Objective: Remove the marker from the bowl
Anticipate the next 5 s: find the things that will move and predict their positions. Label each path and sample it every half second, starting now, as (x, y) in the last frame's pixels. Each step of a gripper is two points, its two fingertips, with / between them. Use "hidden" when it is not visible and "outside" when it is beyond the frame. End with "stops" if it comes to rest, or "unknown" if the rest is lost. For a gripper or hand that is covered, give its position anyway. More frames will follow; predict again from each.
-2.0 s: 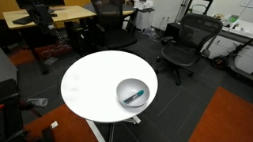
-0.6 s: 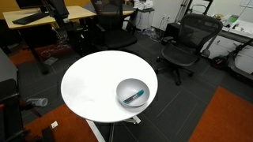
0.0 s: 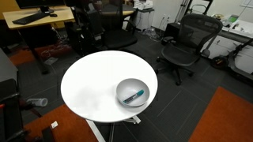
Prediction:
teal marker: (134, 97) (134, 97) (134, 97) (134, 97) (134, 97) (134, 97) (134, 97) (134, 97) (134, 97) (134, 94) (134, 92)
gripper: (99, 45)/(88, 38) (121, 63)/(109, 54) (134, 77)/(121, 66) (138, 85)/(126, 74) (138, 91)/(126, 80) (136, 94)/(125, 83) (140, 96)/(129, 86) (140, 99)/(129, 88) (138, 99)/(130, 91) (135, 97)/(134, 95) (136, 94)/(135, 92)

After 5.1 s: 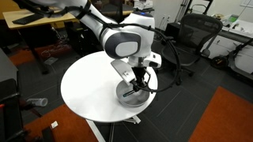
teal marker: (134, 91) (133, 76) (118, 60) (100, 56) (89, 55) (86, 59) (84, 62) (83, 65) (84, 69) stops
gripper: (137, 91)/(135, 89) (138, 76)/(137, 74) (121, 61)/(120, 59) (99, 53)/(98, 51) (91, 53)/(89, 52) (89, 57)/(86, 57) (86, 61)/(84, 61) (85, 64)/(82, 64) (86, 66)/(83, 66) (92, 62)/(82, 59) (94, 52)/(82, 49)

